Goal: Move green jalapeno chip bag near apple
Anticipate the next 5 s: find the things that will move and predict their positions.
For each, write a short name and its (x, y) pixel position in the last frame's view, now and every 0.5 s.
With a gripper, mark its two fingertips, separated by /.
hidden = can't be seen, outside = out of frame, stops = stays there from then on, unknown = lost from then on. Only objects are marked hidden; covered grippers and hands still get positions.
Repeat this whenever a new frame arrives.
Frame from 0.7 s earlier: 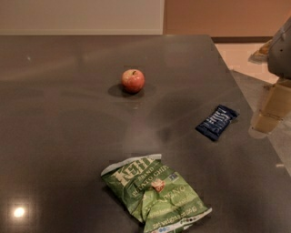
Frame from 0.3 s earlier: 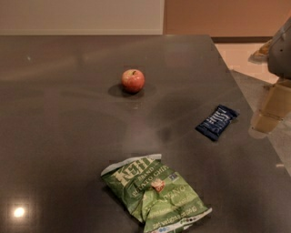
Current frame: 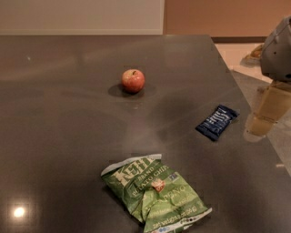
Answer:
green jalapeno chip bag: (155, 193) (155, 193) (155, 193) (155, 193) (155, 193) (155, 193) (150, 186) (146, 173) (147, 154) (145, 135) (143, 121)
robot gripper: (242, 62)/(250, 139) (214, 78)/(228, 152) (190, 96)/(205, 169) (171, 114)/(187, 186) (162, 127)/(178, 199) (157, 136)/(171, 199) (155, 148)/(163, 185) (154, 151)/(156, 164) (154, 136)/(156, 145) (152, 118)/(153, 127) (149, 105)/(151, 113)

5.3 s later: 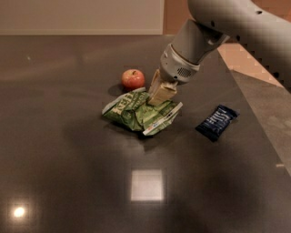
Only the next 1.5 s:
robot gripper: (148, 96)/(150, 103) (149, 93)/(151, 101) (149, 87)/(156, 109) (148, 80)/(161, 116)

